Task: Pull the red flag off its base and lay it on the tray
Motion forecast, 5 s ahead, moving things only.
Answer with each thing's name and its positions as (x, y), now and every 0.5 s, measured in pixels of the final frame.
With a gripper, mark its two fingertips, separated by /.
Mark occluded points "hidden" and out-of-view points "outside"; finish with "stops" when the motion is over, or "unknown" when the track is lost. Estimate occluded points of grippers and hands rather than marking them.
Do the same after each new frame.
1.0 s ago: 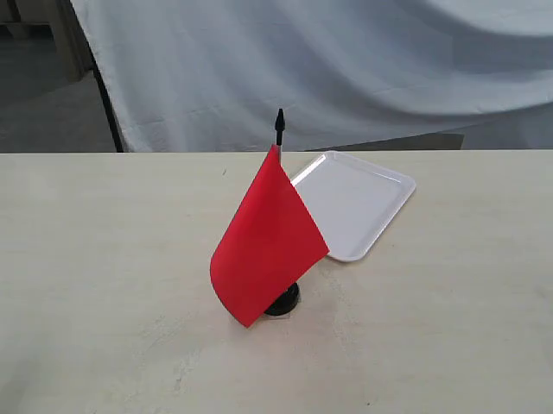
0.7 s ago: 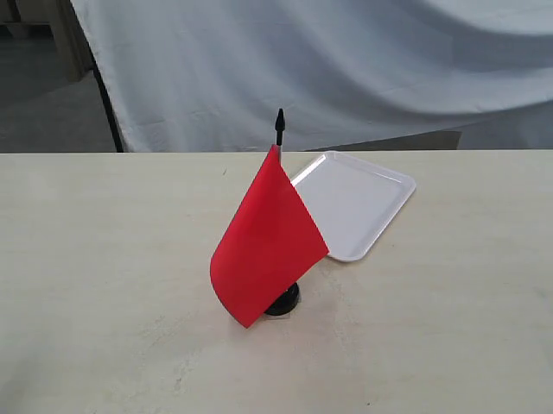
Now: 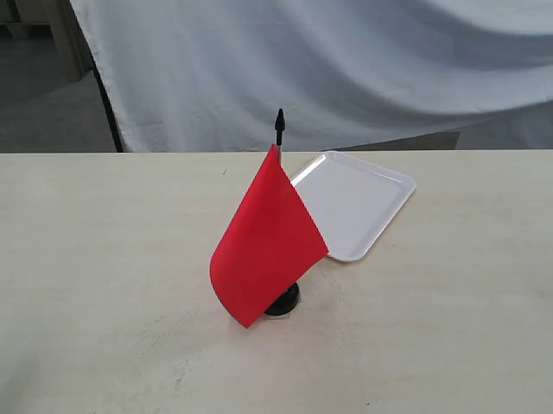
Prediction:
red flag on pole: (268, 239) (268, 239) (268, 239) (268, 239) (268, 239) (268, 239) (267, 225) (284, 206) (314, 183) (331, 177) (327, 199)
black robot gripper: outside outside (423, 304)/(412, 238) (358, 296)/(376, 236) (292, 289)/(339, 234) (257, 252)/(318, 212) (254, 233)/(295, 213) (271, 222)/(292, 201) (301, 217)/(303, 180) (321, 222)/(308, 176) (321, 235)/(308, 192)

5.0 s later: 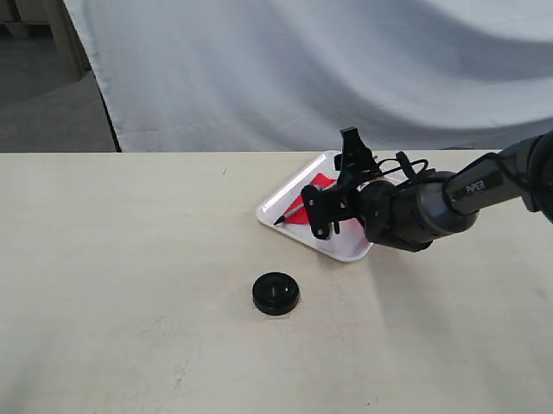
red flag on pole: (327, 199) (333, 191) stops
black robot gripper: (321, 235)/(308, 192) (332, 217)/(330, 172) (357, 206)/(349, 151) outside outside outside outside outside outside outside outside

